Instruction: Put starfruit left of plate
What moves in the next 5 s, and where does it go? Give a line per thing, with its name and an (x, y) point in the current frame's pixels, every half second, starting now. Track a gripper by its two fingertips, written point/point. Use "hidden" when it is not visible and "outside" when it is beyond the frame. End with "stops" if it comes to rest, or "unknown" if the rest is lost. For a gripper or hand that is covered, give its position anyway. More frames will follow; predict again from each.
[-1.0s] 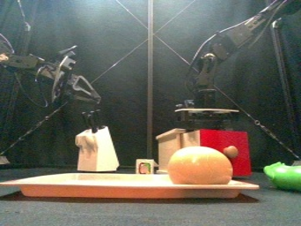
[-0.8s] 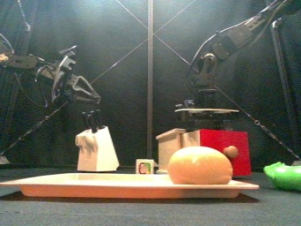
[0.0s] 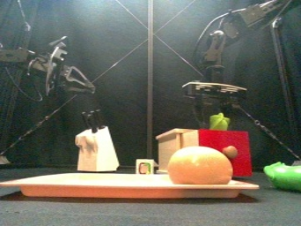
green starfruit: (218, 126) (215, 115) (195, 100) (130, 91) (75, 92) (50, 103) (25, 120) (11, 126) (10, 122) (8, 133) (5, 148)
robot's left gripper: (89, 94)/(93, 85) (81, 83)/(81, 74) (78, 73)/(75, 62) (74, 86)/(74, 77) stops
robot's right gripper: (204, 132)/(225, 132) (200, 120)/(221, 123) (177, 103)/(199, 110) (114, 90)/(142, 102) (57, 87)/(93, 103) (36, 102)/(73, 116) (6, 107)/(46, 127) outside/(39, 148) outside/(41, 142) outside/(32, 151) outside/(34, 160)

